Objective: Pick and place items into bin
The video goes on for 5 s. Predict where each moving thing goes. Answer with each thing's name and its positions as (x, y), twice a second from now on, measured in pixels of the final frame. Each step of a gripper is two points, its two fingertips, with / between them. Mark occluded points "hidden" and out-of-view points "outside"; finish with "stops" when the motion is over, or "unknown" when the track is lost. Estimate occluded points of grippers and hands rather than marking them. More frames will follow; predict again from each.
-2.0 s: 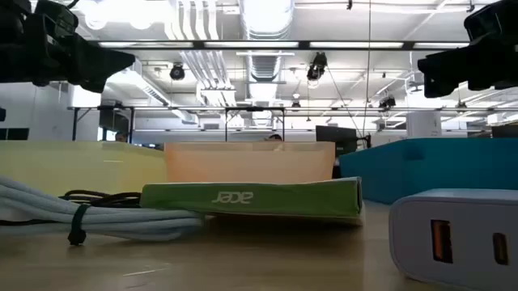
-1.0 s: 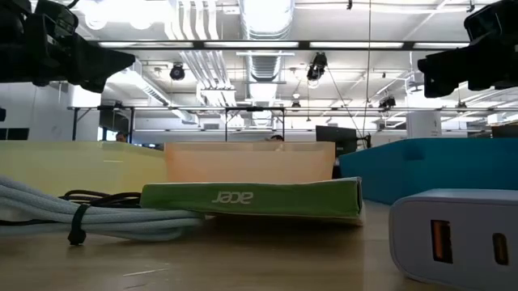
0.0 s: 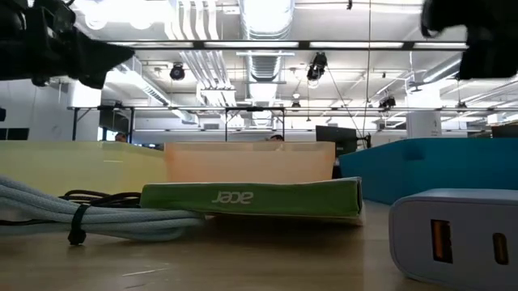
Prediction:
robot's left gripper: (133, 56)/(133, 56) outside (133, 41)/(133, 41) (132, 45)/(132, 45) (132, 46)/(132, 46) (132, 46)/(132, 46) (132, 47)/(132, 47) (132, 51)/(132, 51) (133, 59)/(132, 55) (132, 57)/(130, 50) (134, 39)/(131, 29)
robot's right gripper: (506, 10)/(503, 24) (329, 36)/(333, 41) (274, 134)/(295, 141) (262, 170)/(286, 174) (273, 180)/(292, 181) (273, 185)/(288, 187) (272, 169)/(283, 171) (247, 104)/(261, 112) (254, 100)/(274, 111) (326, 83)/(310, 87) (346, 95)/(372, 99)

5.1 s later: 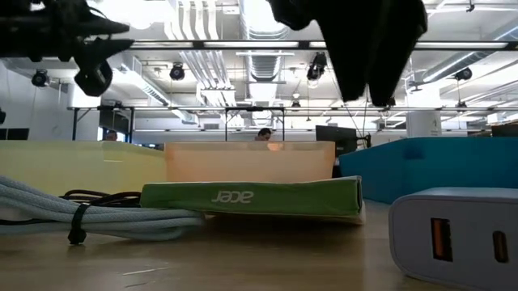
green and white Acer box: (252, 200) (252, 200) (252, 200) (251, 200) (251, 199) (250, 199) (245, 191) (277, 144) (361, 90) (450, 103) hidden
white USB wall charger: (463, 239) (463, 239) (460, 242) (453, 247) (462, 248) (485, 249) (461, 242) (431, 238) stops
robot's left gripper: (135, 49)/(131, 40) (142, 62)/(133, 55) (143, 84)/(128, 82) (152, 97)/(135, 99) (147, 76)/(128, 76) (151, 68)/(132, 67) (143, 66)/(123, 64) (140, 65)/(118, 63) (139, 63)/(118, 58) (131, 86)/(112, 79) (144, 86)/(129, 79)
robot's right gripper: (359, 101)/(384, 108) (489, 100)/(391, 113) (324, 190)/(327, 162) (238, 231)/(278, 184) (255, 227)/(276, 173) (276, 246)/(276, 183) (271, 222)/(275, 195) (260, 157)/(262, 153) outside (442, 77)/(446, 77) (427, 109)/(453, 113)

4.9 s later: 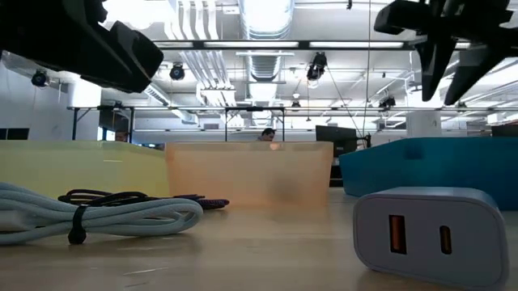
white USB wall charger: (431, 238) (431, 238) (431, 238) (431, 238) (431, 238) (420, 235) (338, 216) (300, 208) (300, 208) (290, 188) (270, 151)
robot's left gripper: (145, 83)/(129, 76) (143, 67)/(126, 55) outside (146, 55)/(124, 40) (111, 92)/(98, 86) (103, 86)/(91, 78) (103, 85)/(91, 78) (102, 87)/(89, 80) (91, 99)/(80, 93) (61, 92)/(46, 87) (66, 92)/(51, 88)
robot's right gripper: (425, 106)/(443, 109) (478, 75)/(510, 77) outside outside outside/(450, 113) outside/(364, 209) (413, 183)/(358, 178) (294, 32)/(292, 39) (235, 83)/(333, 118) (231, 209)/(338, 218) (277, 237)/(347, 234)

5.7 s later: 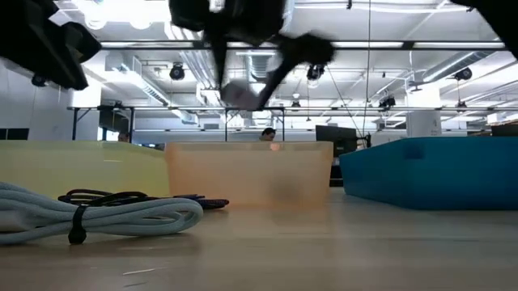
flat white box: hidden hidden hidden hidden hidden (279, 215) (283, 215) (285, 214) (286, 214) (280, 212) (267, 209)
robot's left gripper: (82, 85)/(71, 81) (78, 80)/(67, 74) (101, 22)/outside outside outside (181, 25)/(181, 25) (181, 86)/(181, 86) (201, 177)/(201, 177) (219, 175)/(219, 175) (201, 210)/(201, 210) (193, 211)/(193, 211)
robot's right gripper: (222, 98)/(259, 107) (301, 56)/(340, 71) outside outside outside outside (468, 164)/(470, 165) (393, 158)/(395, 159) (394, 159)/(396, 159) (415, 165)/(418, 166) (360, 192)/(404, 209)

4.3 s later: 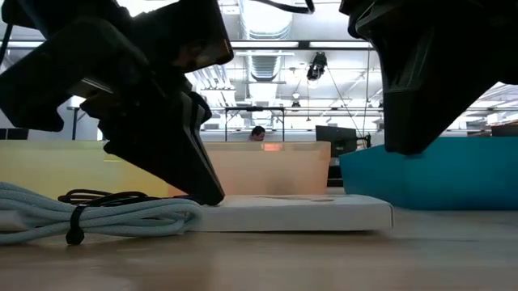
flat white box: (288, 213) (267, 209) (267, 209) (264, 209) (251, 209) (232, 210) (232, 210) (232, 210) (232, 209) (230, 207) (217, 206)
dark braided cable bundle: (143, 201) (143, 201) (143, 201) (142, 201) (136, 201) (132, 201) stops
robot's left gripper: (215, 207)/(215, 207) (193, 211)/(193, 211) (192, 212)/(192, 212) (191, 215)/(191, 215) (192, 214)/(192, 214) (192, 204)/(192, 204) (209, 160)/(209, 160) (165, 160)/(165, 160) (167, 194)/(167, 194) (153, 218)/(153, 218) (120, 247)/(120, 247)
robot's right gripper: (397, 159)/(399, 160) (376, 162)/(390, 168) (345, 198)/(413, 226) (291, 204)/(349, 241) (285, 205)/(320, 226) (304, 199)/(305, 200) (322, 151)/(322, 151) (331, 154)/(332, 154) (312, 151)/(312, 151) (293, 147)/(304, 153) (283, 160)/(322, 180)

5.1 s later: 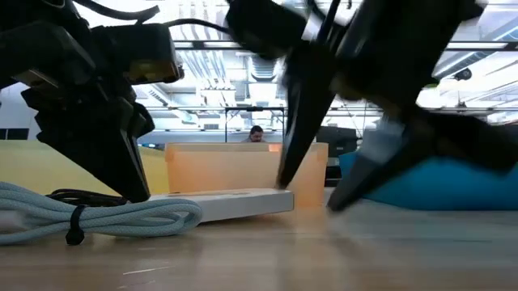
flat white box: (215, 206) (213, 206) (196, 207) (186, 204) (275, 117) (347, 80) (372, 41) (440, 112) (433, 149) hidden hidden
robot's left gripper: (116, 255)/(116, 255) (112, 264)/(112, 264) (111, 266)/(111, 266) (126, 252)/(126, 252) (168, 129)/(168, 129) (186, 25)/(186, 25) (163, 7)/(163, 7) (156, 18)/(156, 18) (157, 18)/(157, 18) (155, 15)/(155, 15) (90, 99)/(90, 99)
robot's right gripper: (278, 192)/(321, 213) (243, 198)/(281, 220) (227, 199)/(251, 214) (242, 195)/(243, 196) (311, 108)/(311, 108) (392, 36)/(393, 36) (398, 10)/(399, 10) (480, 86)/(481, 86) (462, 131)/(463, 132) (452, 119)/(479, 125) (462, 80)/(464, 97)

